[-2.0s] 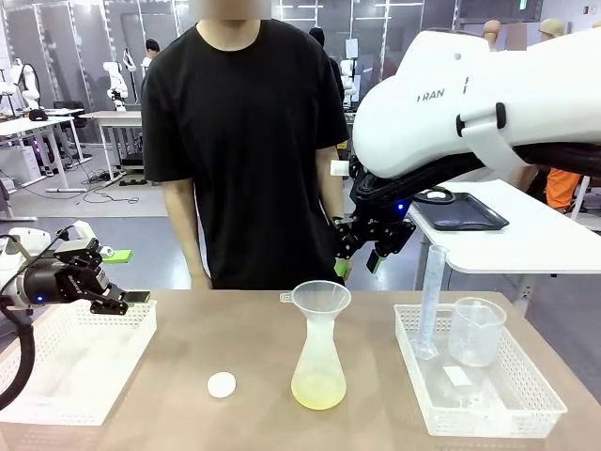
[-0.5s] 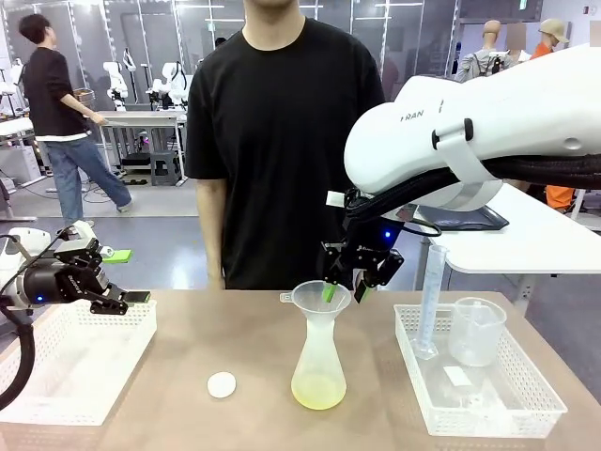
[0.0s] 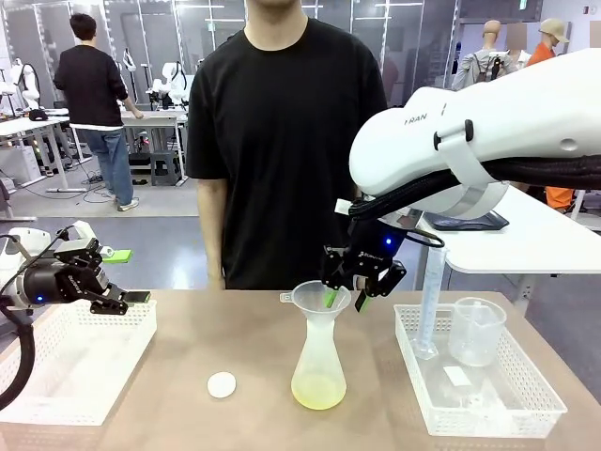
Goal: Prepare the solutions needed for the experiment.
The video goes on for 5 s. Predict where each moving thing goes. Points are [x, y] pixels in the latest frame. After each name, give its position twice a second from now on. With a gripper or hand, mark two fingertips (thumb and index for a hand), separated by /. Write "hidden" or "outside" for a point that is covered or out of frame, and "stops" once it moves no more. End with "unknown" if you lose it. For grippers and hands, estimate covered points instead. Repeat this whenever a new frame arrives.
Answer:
clear plastic funnel: [320, 304] [319, 305] [317, 306] [317, 300] [317, 288] [317, 277] [321, 266] [333, 256] [377, 257] [464, 266] [495, 271]
conical flask with yellow liquid: [318, 366] [318, 366] [318, 366] [318, 366] [318, 366] [318, 366] [318, 366] [318, 366] [317, 363] [307, 338] [297, 308]
hand on the right: [358, 283]/[362, 294] [358, 283]/[362, 294] [358, 283]/[362, 294] [358, 283]/[362, 294] [357, 284]/[362, 295] [356, 284]/[361, 295] [354, 287]/[355, 299] [342, 296]/[345, 311] [307, 316]/[331, 338] [307, 285]/[314, 308] [300, 256]/[297, 279]
robot's right gripper: [354, 309]/[331, 304] [342, 314]/[339, 313] [340, 314]/[338, 313] [340, 311]/[338, 310] [340, 297]/[338, 296] [341, 288]/[339, 287] [345, 275]/[343, 273] [354, 265]/[352, 264] [396, 267]/[394, 265] [490, 279]/[488, 278] [520, 282]/[517, 281]

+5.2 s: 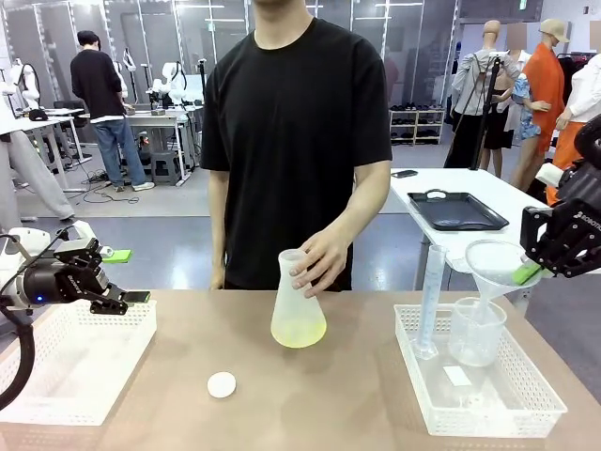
clear plastic funnel: [496, 271] [485, 299] [474, 327] [466, 351] [471, 360] [477, 369] [480, 374] [480, 374] [481, 374] [482, 373] [485, 371]
conical flask with yellow liquid: [297, 303] [298, 292] [299, 281] [300, 271] [297, 270] [294, 269] [289, 281] [282, 313] [276, 345] [271, 364] [271, 364]
white screw cap: [222, 384] [247, 325] [272, 265] [292, 219] [292, 222] [293, 225] [290, 239] [282, 270] [274, 301] [269, 319] [269, 319]
hand on the left: [221, 294]/[216, 306] [242, 267]/[242, 273] [264, 239]/[268, 239] [282, 218]/[290, 213] [281, 221]/[293, 216] [281, 224]/[296, 219] [276, 234]/[294, 231] [265, 256]/[284, 255] [254, 278]/[274, 280] [235, 281]/[246, 287] [212, 282]/[208, 292]
hand on the right: [298, 251]/[292, 273] [300, 242]/[295, 264] [302, 233]/[299, 254] [303, 225]/[301, 246] [303, 224]/[298, 244] [302, 223]/[296, 242] [309, 230]/[302, 248] [327, 249]/[324, 263] [345, 267]/[345, 278] [353, 280]/[356, 289] [342, 278]/[345, 288]
robot's right gripper: [520, 282]/[517, 281] [504, 309]/[501, 308] [490, 337]/[488, 336] [496, 357]/[478, 345] [494, 356]/[476, 344] [494, 356]/[476, 345] [489, 351]/[472, 339] [464, 309]/[453, 292] [459, 286]/[452, 253] [444, 278]/[447, 242] [438, 279]/[442, 245]

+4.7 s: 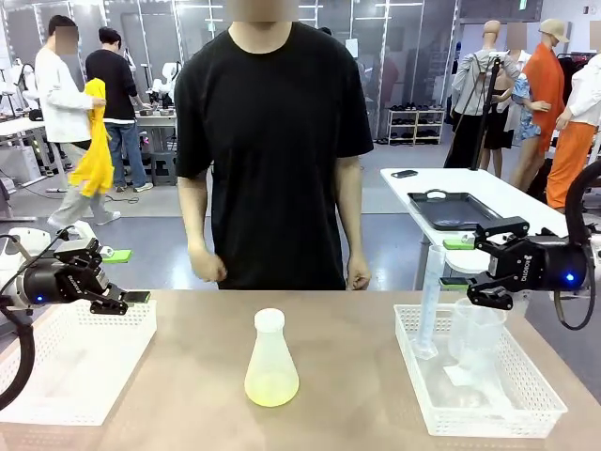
clear plastic funnel: [484, 372] [486, 370] [487, 370] [487, 370] [487, 370] [487, 370] [472, 309] [454, 208] [455, 205] [456, 202] [456, 200]
white plastic basket: [475, 369] [475, 369] [475, 369] [475, 369] [475, 369] [475, 369] [463, 306] [444, 213] [447, 210] [450, 207] [452, 204]
clear graduated cylinder: [430, 303] [430, 303] [430, 303] [430, 303] [430, 303] [430, 303] [427, 250] [415, 181] [422, 179] [429, 177] [435, 176]
clear plastic beaker: [476, 332] [476, 332] [476, 332] [476, 332] [476, 332] [476, 332] [467, 276] [446, 197] [450, 195] [454, 192] [457, 190]
hand on the left: [224, 271]/[223, 278] [204, 289]/[199, 301] [215, 292]/[210, 303] [309, 330]/[312, 347] [404, 369]/[414, 390] [485, 400]/[496, 421] [455, 312]/[468, 324] [445, 216]/[455, 222] [450, 210]/[459, 216] [455, 204]/[464, 210] [446, 208]/[453, 215]
hand on the right: [350, 282]/[355, 290] [337, 276]/[339, 286] [344, 270]/[345, 279] [368, 281]/[378, 289] [393, 292]/[412, 299] [416, 301]/[441, 305] [417, 254]/[441, 263] [409, 187]/[426, 193] [412, 185]/[427, 188] [415, 183]/[428, 184] [416, 183]/[428, 182]
robot's left gripper: [132, 258]/[149, 295] [132, 258]/[149, 295] [132, 258]/[149, 295] [132, 258]/[149, 295] [137, 251]/[154, 286] [178, 229]/[193, 257] [209, 242]/[219, 246] [207, 240]/[216, 247] [231, 247]/[242, 243] [244, 269]/[254, 253] [243, 268]/[253, 253]

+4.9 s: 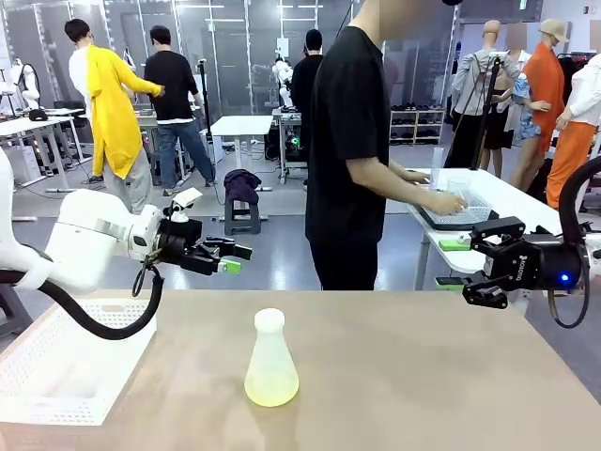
hand on the left: [458, 199]/[467, 206] [395, 241]/[397, 251] [368, 267]/[365, 279] [394, 271]/[389, 280] [412, 272]/[405, 279] [406, 257]/[401, 266] [413, 237]/[409, 247] [428, 227]/[427, 237] [444, 225]/[448, 234] [460, 222]/[467, 228] [466, 210]/[474, 218]
hand on the right: [417, 181]/[429, 180] [410, 190]/[421, 187] [406, 195]/[416, 192] outside outside outside outside outside outside outside [422, 181]/[430, 180]
robot's left gripper: [243, 268]/[253, 253] [246, 278]/[260, 258] [248, 284]/[265, 261] [247, 285]/[264, 262] [235, 326]/[263, 300] [240, 344]/[273, 319] [247, 345]/[282, 324] [257, 351]/[294, 329] [261, 354]/[299, 333] [272, 352]/[300, 339] [284, 348]/[293, 344]

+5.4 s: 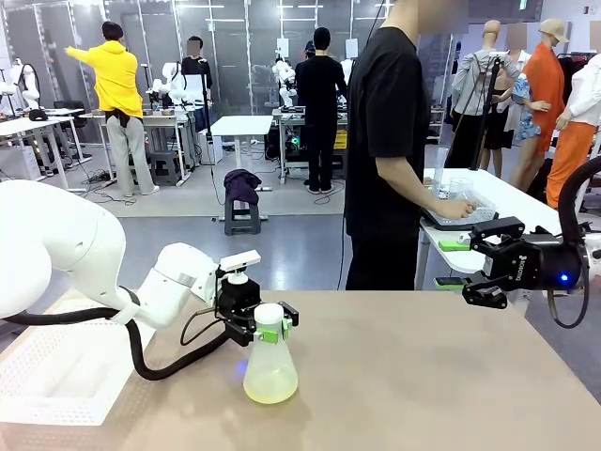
conical flask with yellow liquid: [270, 359] [261, 345] [220, 300] [143, 275] [75, 259] [45, 285] [52, 307] [69, 324] [79, 335] [84, 342] [85, 343]
white screw cap: [269, 313] [261, 298] [216, 252] [129, 228] [52, 214] [19, 241] [32, 265] [53, 282] [65, 294] [71, 301] [71, 302]
hand on the left: [469, 203]/[476, 208] [470, 189]/[475, 195] [462, 193]/[468, 199] [466, 199]/[473, 206] [468, 205]/[478, 211] stops
hand on the right: [424, 184]/[435, 182] [425, 183]/[437, 183] [431, 181]/[448, 182] stops
robot's left gripper: [285, 343]/[295, 339] [276, 326]/[286, 321] [230, 275]/[240, 271] [153, 216]/[163, 211] [83, 228]/[91, 222] [51, 253]/[58, 247] [61, 277]/[67, 272] [82, 296]/[87, 290] [96, 311]/[102, 305] [94, 321]/[104, 310] [80, 333]/[104, 308]

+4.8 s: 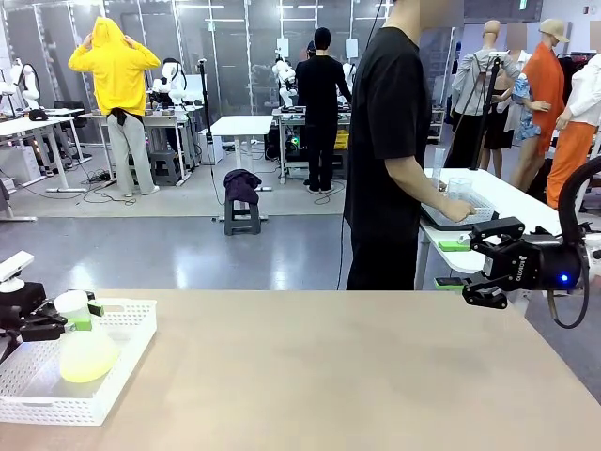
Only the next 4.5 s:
robot's left gripper: [86, 330]/[105, 310] [81, 333]/[104, 309] [81, 333]/[105, 308] [78, 334]/[103, 307] [61, 333]/[89, 305] [15, 327]/[42, 302] outside/[11, 285] outside/[22, 276] [10, 242]/[39, 277] [6, 242]/[34, 278]

